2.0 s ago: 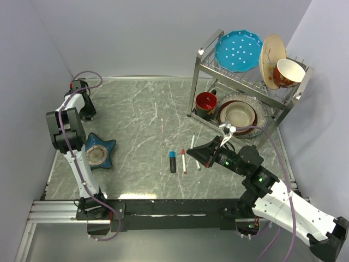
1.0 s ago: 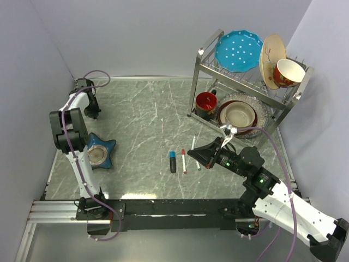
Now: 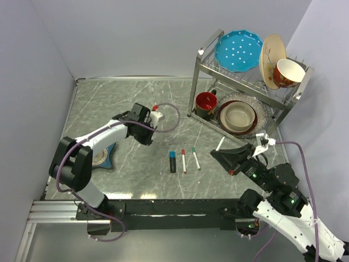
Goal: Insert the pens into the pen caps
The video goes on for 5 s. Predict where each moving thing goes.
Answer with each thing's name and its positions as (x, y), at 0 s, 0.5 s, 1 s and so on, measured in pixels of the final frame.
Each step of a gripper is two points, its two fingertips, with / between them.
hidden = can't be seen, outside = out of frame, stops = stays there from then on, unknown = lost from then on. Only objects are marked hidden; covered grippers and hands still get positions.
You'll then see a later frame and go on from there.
white pen: (219, 145) (225, 146) (227, 146) (228, 147) (229, 147) (228, 147) (227, 147) (227, 147) (225, 147) stops
robot's left gripper: (149, 143)/(149, 143) (146, 151)/(147, 152) (136, 130)/(145, 133) (145, 129)/(150, 121) (149, 148)/(153, 138) (147, 151)/(151, 138) (147, 154)/(152, 141) (143, 155)/(147, 142) (142, 152)/(146, 141) (143, 154)/(145, 147) (144, 154)/(145, 152)
robot's right gripper: (211, 150)/(211, 150) (217, 151)/(217, 151) (219, 151)/(219, 151) (219, 151)/(219, 151) (221, 152)/(221, 152) (220, 152)/(220, 152) (219, 153)/(219, 153) (218, 153)/(218, 153) (217, 152)/(217, 152) stops

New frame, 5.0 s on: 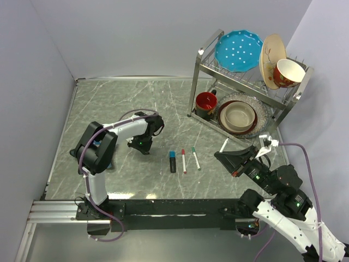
white pen: (223, 147) (212, 147) (184, 156) (168, 159) (165, 157) stops
small black pen cap: hidden hidden (166, 132) (164, 135) (162, 139) (163, 139) (164, 139) (164, 140) (165, 143) stops
robot's left gripper: (144, 154)/(145, 152) (147, 141)/(147, 140) (167, 127)/(167, 127) (162, 136)/(162, 136) (163, 137)/(163, 137) (164, 137)/(164, 137) (165, 137)/(165, 138) (164, 139)/(164, 140) (164, 141)/(164, 141) (167, 146)/(168, 147) (167, 144)/(169, 150)
robot's right gripper: (215, 152)/(215, 152) (204, 153)/(204, 153) (181, 158)/(181, 158) (164, 167)/(164, 167) (161, 166)/(161, 166) (162, 164)/(162, 164) (162, 165)/(162, 165) (162, 164)/(162, 164) (162, 164)/(162, 164) (166, 166)/(166, 166) (161, 167)/(161, 167)

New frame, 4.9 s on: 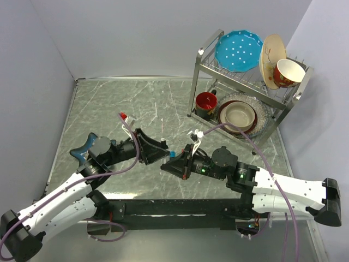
white pen: (165, 156) (163, 159) (163, 159) (164, 160) (165, 159) (167, 157) (171, 154) (177, 154) (174, 155) (160, 155) (159, 164)
small black pen cap: (163, 144) (161, 146) (162, 147) (162, 149) (162, 149) (163, 147) (166, 145) (174, 144) (173, 143) (159, 145) (158, 154)
robot's left gripper: (167, 146)/(170, 152) (166, 141)/(169, 147) (165, 139)/(168, 145) (167, 144)/(167, 144) (168, 145)/(168, 146) (167, 142)/(167, 142) (170, 141)/(170, 141) (177, 140)/(177, 140) (176, 133)/(176, 133) (161, 142)/(162, 142) (156, 151)/(163, 150)
robot's right gripper: (162, 166)/(162, 166) (160, 169)/(160, 169) (160, 169)/(160, 169) (162, 168)/(162, 168) (165, 167)/(165, 167) (167, 160)/(167, 160) (171, 159)/(171, 159) (176, 159)/(177, 159) (181, 152)/(187, 146) (193, 155)/(202, 147) (194, 154)/(205, 148)

